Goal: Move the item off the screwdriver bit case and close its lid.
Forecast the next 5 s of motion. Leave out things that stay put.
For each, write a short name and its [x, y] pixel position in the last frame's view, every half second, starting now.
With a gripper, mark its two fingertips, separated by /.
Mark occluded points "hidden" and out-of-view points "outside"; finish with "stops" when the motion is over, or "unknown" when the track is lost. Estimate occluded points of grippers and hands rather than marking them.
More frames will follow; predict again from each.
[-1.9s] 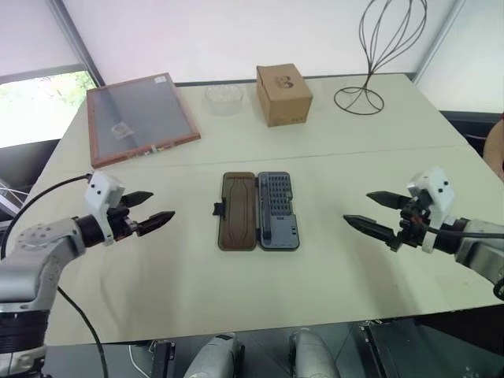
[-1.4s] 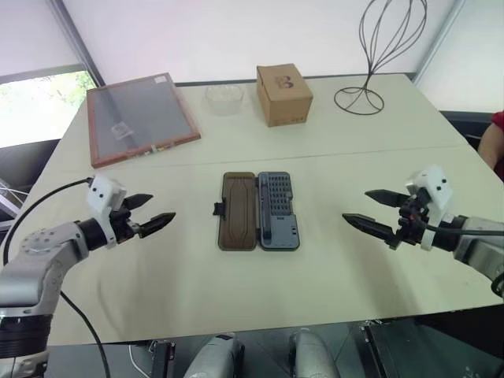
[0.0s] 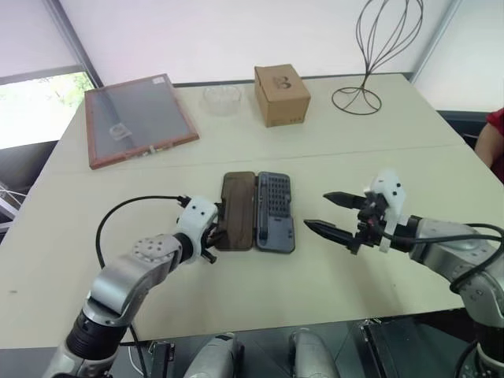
screwdriver bit case with brown lid: [255, 213] [258, 218] [264, 223] [272, 224] [273, 216] [277, 229] [275, 234] [272, 234] [272, 234] [268, 235] [265, 238]
left gripper: [223, 205]/[226, 232] [234, 198]/[234, 218] [246, 191]/[245, 201] [257, 190]/[253, 198] [254, 184]/[251, 193] [255, 194]/[252, 200] [249, 174]/[255, 189] [238, 209]/[244, 221] [236, 247]/[238, 251] [234, 253]/[235, 256] [228, 256]/[229, 259]
right gripper: [323, 195]/[303, 220] [329, 204]/[310, 232] [336, 215]/[318, 245] [342, 220]/[323, 249] [338, 213]/[319, 242] [338, 213]/[319, 241] [338, 213]/[318, 241] [336, 186]/[316, 212] [317, 172]/[300, 195] [291, 188]/[284, 201] [277, 201]/[280, 205]

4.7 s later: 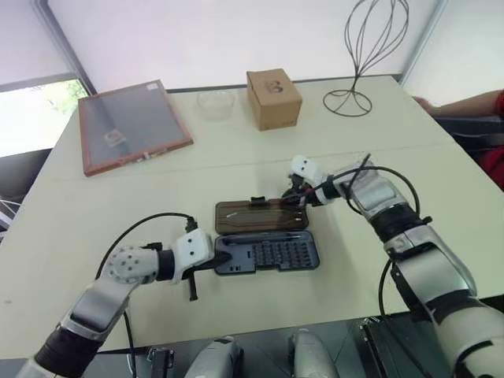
screwdriver bit case with brown lid: [265, 236] [266, 239] [268, 239] [268, 239] [268, 239] [262, 243] [264, 229] [261, 219] [257, 218] [257, 218] [264, 226]
left gripper: [231, 254]/[232, 258] [227, 257]/[228, 260] [226, 258]/[227, 261] [228, 256]/[228, 259] [230, 250]/[231, 253] [228, 252]/[229, 255] [229, 252]/[230, 255] [202, 220]/[202, 223] [209, 194]/[210, 197] [220, 192]/[221, 195] [234, 203]/[235, 206]
right gripper: [282, 196]/[280, 204] [275, 202]/[280, 206] [270, 204]/[280, 208] [291, 164]/[280, 182] [282, 202]/[278, 214] [276, 207]/[278, 212] [275, 187]/[280, 201] [279, 180]/[282, 194] [274, 177]/[278, 191] [281, 172]/[279, 209] [306, 190]/[303, 243]

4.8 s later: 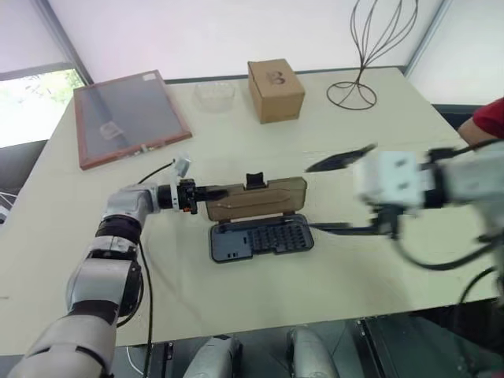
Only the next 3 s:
screwdriver bit case with brown lid: [259, 220] [272, 236] [272, 236] [264, 238] [256, 239] [255, 241] [263, 242]
left gripper: [228, 191]/[228, 194] [243, 222]/[244, 225] [259, 203]/[260, 206] [260, 208]/[260, 211] [256, 216]/[254, 219] [256, 218]/[254, 222] [263, 221]/[261, 224]
right gripper: [305, 171]/[303, 225] [307, 219]/[302, 271] [277, 242]/[280, 266] [261, 252]/[266, 262] [253, 252]/[258, 261] [247, 252]/[253, 261] [269, 264]/[270, 270]

